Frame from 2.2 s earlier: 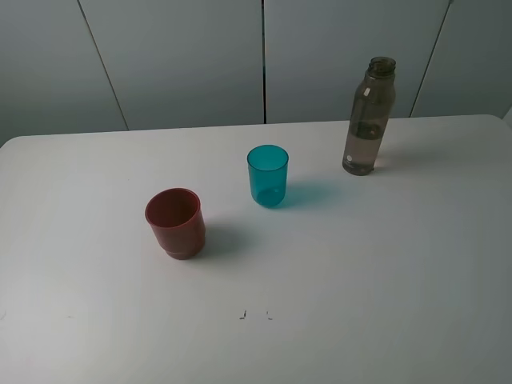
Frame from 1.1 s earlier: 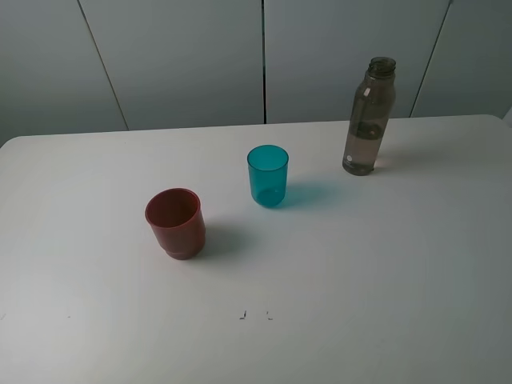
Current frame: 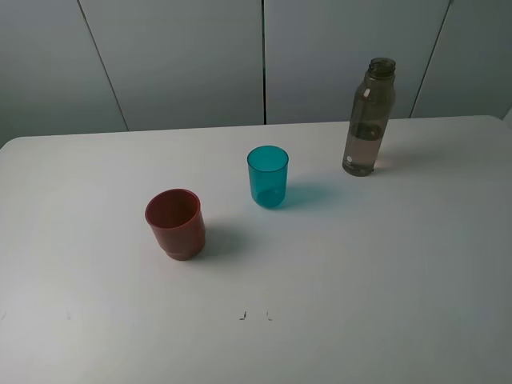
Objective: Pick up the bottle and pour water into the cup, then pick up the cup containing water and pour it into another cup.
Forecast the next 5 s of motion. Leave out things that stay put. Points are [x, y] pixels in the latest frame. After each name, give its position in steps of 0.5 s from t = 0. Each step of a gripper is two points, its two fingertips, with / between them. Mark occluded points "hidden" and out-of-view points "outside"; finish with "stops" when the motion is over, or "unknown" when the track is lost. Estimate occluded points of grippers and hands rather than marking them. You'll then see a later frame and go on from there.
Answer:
black robot gripper: outside outside [393, 145]/[410, 132] [372, 152]/[397, 144] [347, 161]/[382, 157] [336, 154]/[375, 149] [338, 141]/[379, 137] [336, 131]/[378, 127] [334, 124]/[378, 120] stops

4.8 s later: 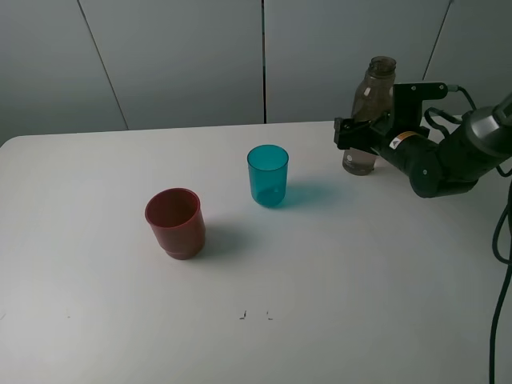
smoky transparent bottle: [369, 118] [370, 116] [360, 103] [350, 95] [339, 87] [328, 93] [321, 98] [314, 102] [308, 105] stops
black robot gripper: [334, 125]/[378, 123] [343, 121]/[375, 121] [333, 114]/[368, 108] [326, 110]/[361, 95] [318, 103]/[350, 83] [309, 110]/[337, 85] [307, 116]/[326, 84] [305, 121]/[318, 85] [301, 125]/[309, 86] [305, 126]/[307, 86] [309, 125]/[306, 86]

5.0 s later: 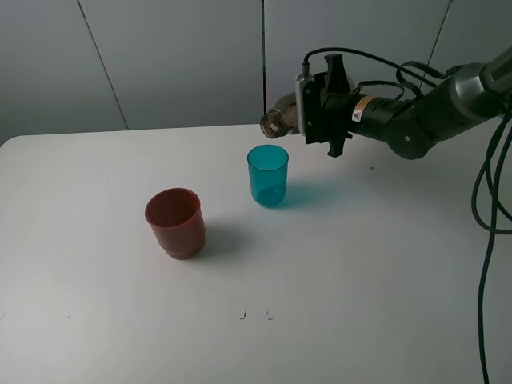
smoky transparent bottle: [310, 104] [310, 103] [310, 98] [311, 97] [313, 95] [313, 95] [314, 94] [314, 93] [314, 93] [314, 93] [310, 101]
black robot gripper: [309, 125]/[306, 86] [310, 125]/[306, 86] [310, 120]/[304, 82] [313, 118]/[304, 80] [315, 117]/[305, 79] [317, 116]/[304, 79] [319, 115]/[303, 79] [321, 114]/[303, 80] [322, 114]/[302, 80] [322, 114]/[302, 81] [309, 122]/[307, 85]

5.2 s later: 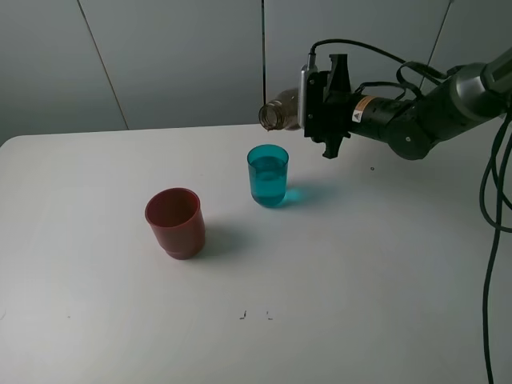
smoky transparent bottle: [308, 105] [323, 94] [349, 93] [357, 100] [357, 106] [359, 108] stops
black robot gripper: [303, 126]/[309, 86] [301, 108]/[332, 88] [321, 104]/[357, 97] [330, 111]/[365, 104] [330, 118]/[365, 107] [332, 118]/[367, 109] [331, 116]/[372, 109] [332, 126]/[380, 116] [327, 157]/[371, 138] [320, 192]/[358, 163] [307, 208]/[342, 174]

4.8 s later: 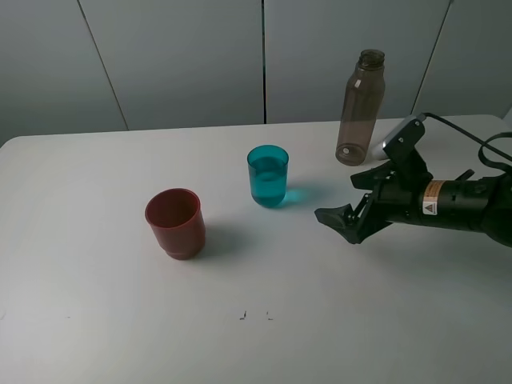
black robot gripper: [315, 213]/[350, 178] [296, 202]/[329, 169] [280, 198]/[310, 163] [268, 196]/[295, 160] [262, 195]/[288, 159] [251, 196]/[277, 160] [236, 193]/[264, 157] [230, 189]/[258, 157] [234, 183]/[257, 157] [235, 181]/[256, 158] [235, 180]/[256, 156]

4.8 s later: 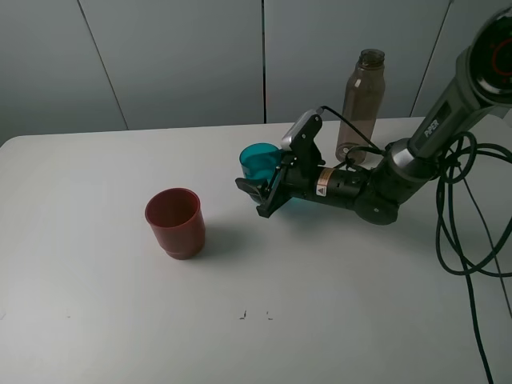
teal transparent cup: [262, 174] [262, 171] [258, 155] [233, 133] [210, 130] [197, 137] [190, 139] [190, 140] [189, 141] stops
black robot gripper: [235, 181]/[256, 158] [235, 178]/[256, 155] [230, 163]/[252, 139] [203, 142]/[227, 117] [181, 142]/[205, 114] [169, 151]/[192, 120] [166, 157]/[184, 121] [169, 160]/[179, 120] [173, 163]/[174, 118] [178, 164]/[170, 117] [180, 162]/[165, 114]

